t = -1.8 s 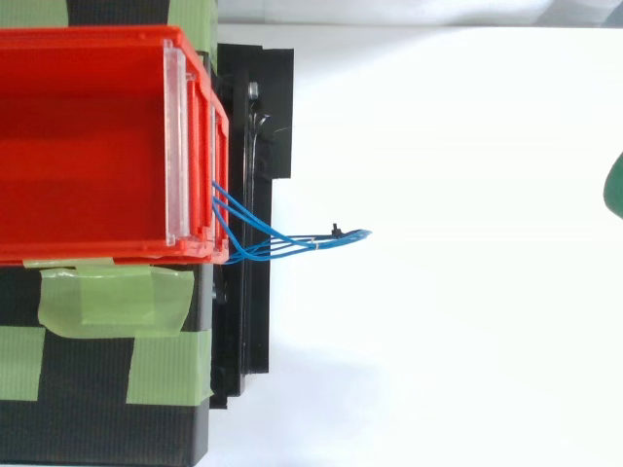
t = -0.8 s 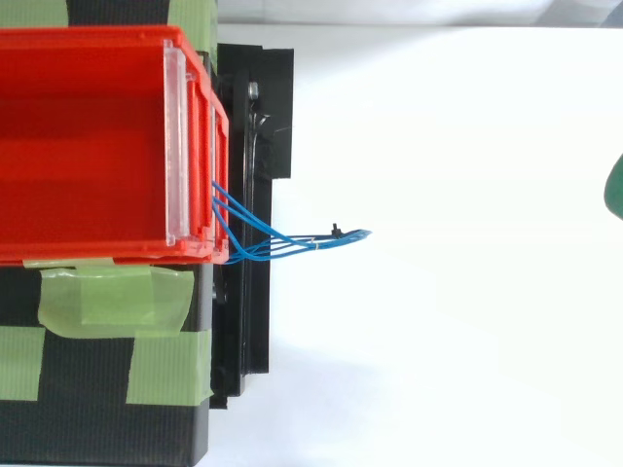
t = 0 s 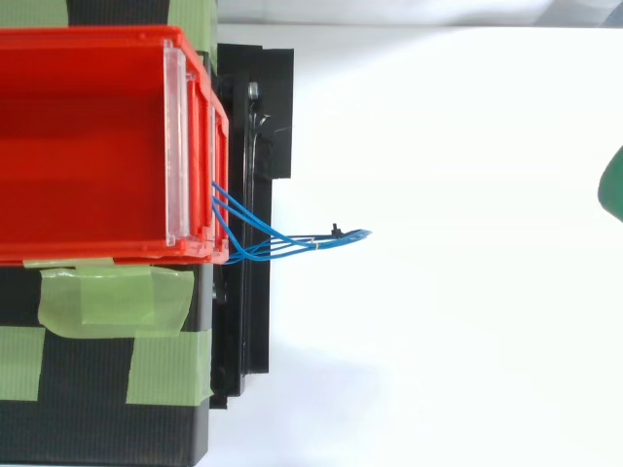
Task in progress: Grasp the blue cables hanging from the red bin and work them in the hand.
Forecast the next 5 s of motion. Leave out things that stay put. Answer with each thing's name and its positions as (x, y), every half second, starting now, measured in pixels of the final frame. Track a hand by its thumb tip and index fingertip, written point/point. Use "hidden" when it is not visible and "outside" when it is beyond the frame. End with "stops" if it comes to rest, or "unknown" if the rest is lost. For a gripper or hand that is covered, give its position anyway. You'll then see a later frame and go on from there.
five-fingered robot hand: (621, 313)/(604, 200) (621, 307)/(598, 194) (621, 326)/(586, 215) (621, 348)/(575, 240) (621, 366)/(565, 264) (621, 315)/(531, 213) (621, 292)/(499, 194) (621, 252)/(489, 153) (617, 224)/(463, 135) (558, 210)/(419, 106) (482, 240)/(354, 129)

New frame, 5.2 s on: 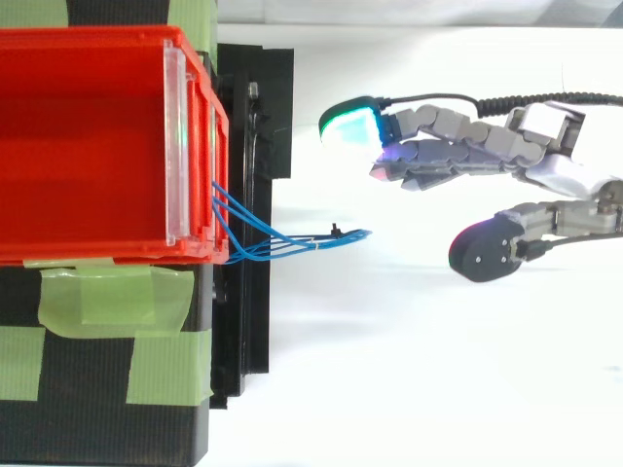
blue cable bundle: (290, 240) (290, 240) (287, 244) (292, 254) (296, 265) (314, 261) (327, 265) (332, 275) (338, 285) stops
five-fingered robot hand: (451, 256)/(326, 144) (420, 308)/(311, 193) (390, 321)/(290, 223) (376, 331)/(277, 234) (362, 341)/(264, 245) (361, 356)/(267, 265) (367, 368)/(284, 292) (375, 377)/(308, 322) (383, 387)/(332, 352) (384, 400)/(351, 367) (383, 405)/(358, 374)

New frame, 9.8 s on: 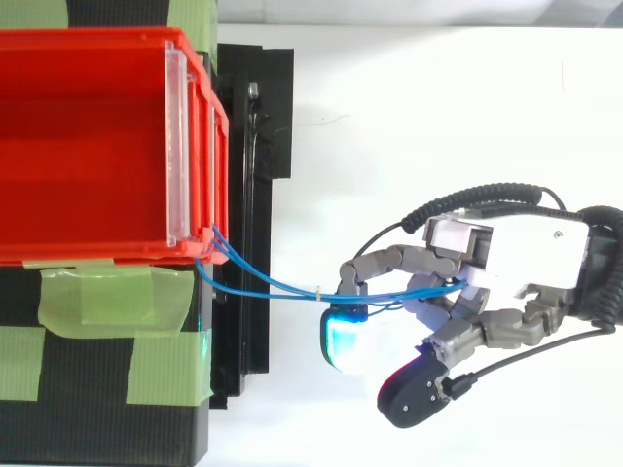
blue cable bundle: (333, 294) (333, 294) (333, 294) (333, 294) (333, 294) (336, 291) (341, 291) (346, 291) (357, 271) (369, 243) (380, 216)
five-fingered robot hand: (379, 406)/(348, 374) (379, 406)/(347, 374) (379, 406)/(347, 374) (379, 406)/(347, 374) (379, 406)/(347, 374) (379, 405)/(353, 374) (386, 405)/(361, 375) (398, 390)/(366, 362) (410, 347)/(375, 327) (427, 313)/(388, 296) (442, 277)/(400, 264)

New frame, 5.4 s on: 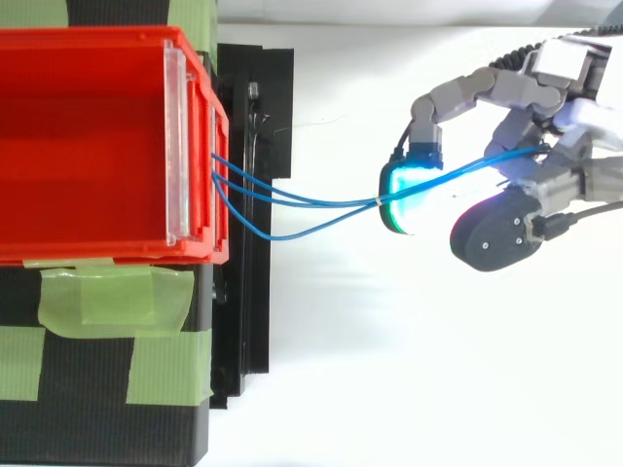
blue cable bundle: (387, 196) (394, 177) (399, 162) (403, 150) (405, 136) (405, 137) (406, 147) (405, 141) (405, 132) (405, 142) (404, 147)
five-fingered robot hand: (452, 241)/(408, 233) (462, 211)/(422, 206) (469, 186)/(428, 182) (480, 168)/(430, 160) (469, 130)/(428, 132) (461, 134)/(426, 131) (458, 161)/(430, 155) (449, 146)/(429, 149) (444, 127)/(425, 134) (438, 139)/(421, 147) (436, 146)/(417, 155)

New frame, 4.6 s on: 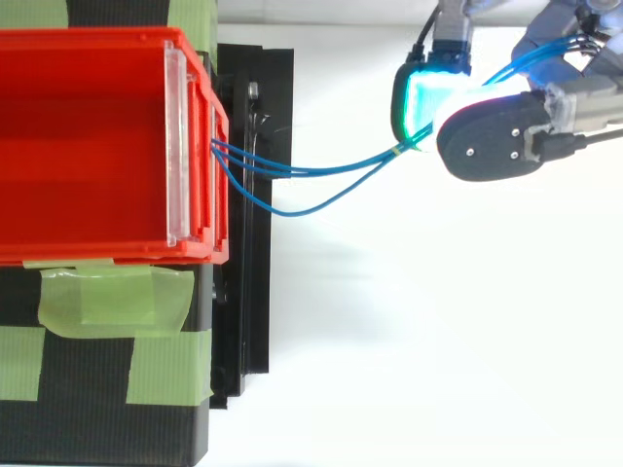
blue cable bundle: (405, 145) (404, 148) (402, 170) (400, 186) (394, 181) (389, 176) (384, 172) (382, 168) (379, 164) (377, 158) (375, 152)
five-fingered robot hand: (437, 142)/(421, 151) (435, 147)/(417, 156) (431, 174)/(413, 176) (426, 195)/(408, 192) (416, 191)/(402, 187) (406, 186)/(395, 183) (399, 183)/(389, 178) (395, 182)/(383, 174) (391, 181)/(377, 169) (387, 175)/(373, 161) (384, 168)/(370, 155)

